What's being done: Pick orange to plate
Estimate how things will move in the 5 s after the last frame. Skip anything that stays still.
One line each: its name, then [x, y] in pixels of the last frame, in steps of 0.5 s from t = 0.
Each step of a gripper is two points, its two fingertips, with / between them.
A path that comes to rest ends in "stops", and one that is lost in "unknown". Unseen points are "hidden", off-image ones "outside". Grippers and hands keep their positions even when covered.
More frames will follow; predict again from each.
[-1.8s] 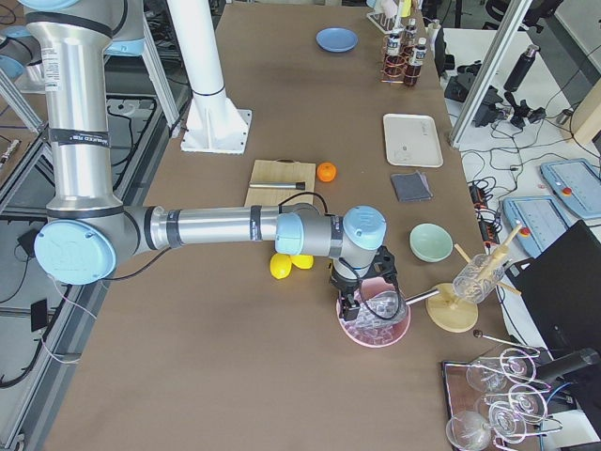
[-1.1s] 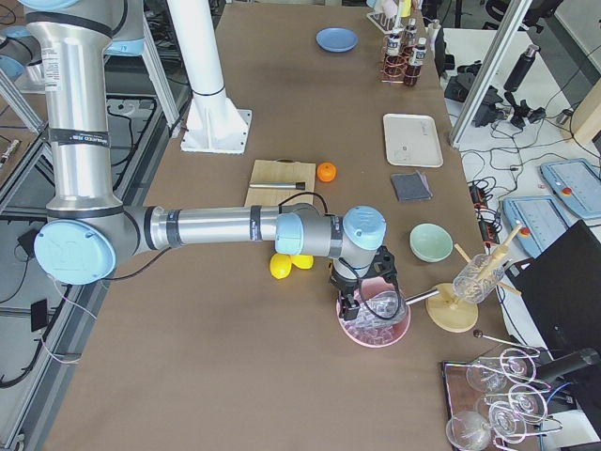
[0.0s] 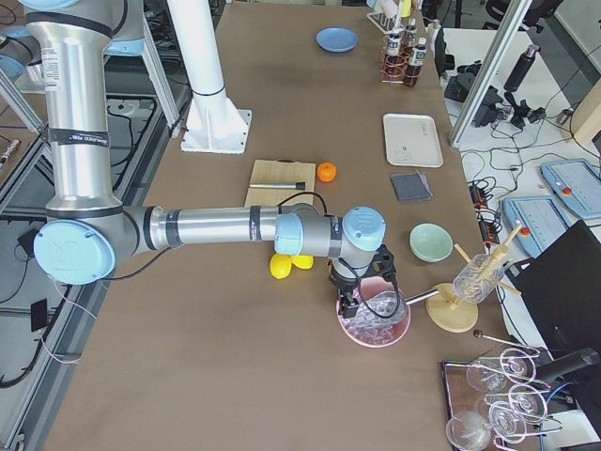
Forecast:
blue plate: [336, 39] [336, 39] [336, 39] [336, 39] [336, 39] [336, 39] [338, 41] [341, 44] [340, 56] [335, 75] [329, 95]
robot's left gripper: outside outside/[331, 2] [336, 3]/[334, 11] [338, 17]/[336, 24] [337, 24]/[334, 30] [335, 28]/[332, 34] [334, 32]/[333, 36] [340, 33]/[340, 34] [344, 40]/[344, 41] [333, 71]/[333, 71] [317, 101]/[317, 101]
robot's right gripper: [332, 280]/[342, 311] [328, 278]/[337, 310] [327, 278]/[336, 309] [327, 277]/[337, 308] [327, 275]/[336, 306] [327, 274]/[336, 306] [327, 274]/[336, 305] [334, 263]/[343, 294] [346, 213]/[352, 241] [343, 169]/[347, 192] [332, 153]/[335, 173]

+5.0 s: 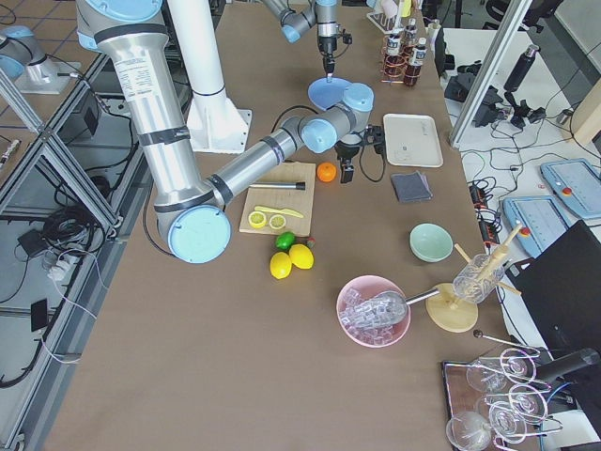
blue plate: [331, 93] [318, 111] [307, 127] stops
orange: [326, 172] [326, 172] [326, 171] [328, 165] [329, 159] [323, 149] [315, 139] [306, 129] stops
robot's left gripper: [319, 99]/[319, 99] [306, 112]/[307, 112] [305, 113]/[305, 114] [304, 112]/[305, 114] [304, 108]/[307, 112] [321, 87]/[322, 91] [330, 71]/[330, 77] [331, 66]/[333, 72] [332, 65]/[333, 71] [334, 60]/[336, 66] [347, 28]/[347, 34]
robot's right gripper: [333, 154]/[336, 174] [324, 154]/[325, 172] [324, 160]/[325, 177] [326, 167]/[328, 183] [329, 161]/[331, 175] [324, 129]/[324, 142] [313, 123]/[312, 135] [309, 128]/[308, 140] [307, 125]/[307, 137] [320, 119]/[320, 135] [348, 147]/[352, 167]

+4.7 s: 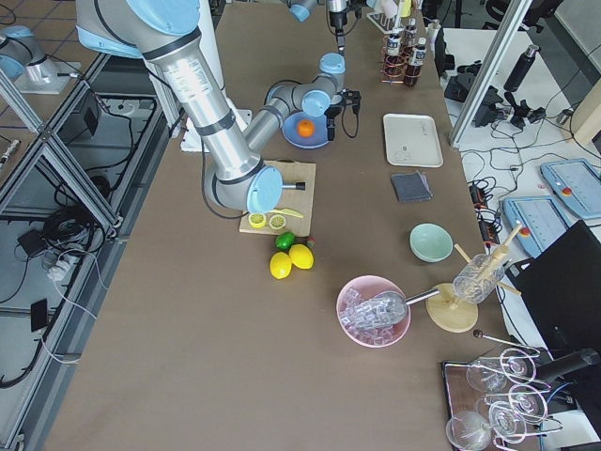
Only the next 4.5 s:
robot's left gripper: [340, 50]/[341, 56] [348, 16]/[346, 22] outside outside stops
robot's right gripper: [330, 123]/[330, 140] [354, 170]/[360, 192] [345, 239]/[355, 267] [325, 265]/[334, 296] [316, 277]/[326, 309] stops

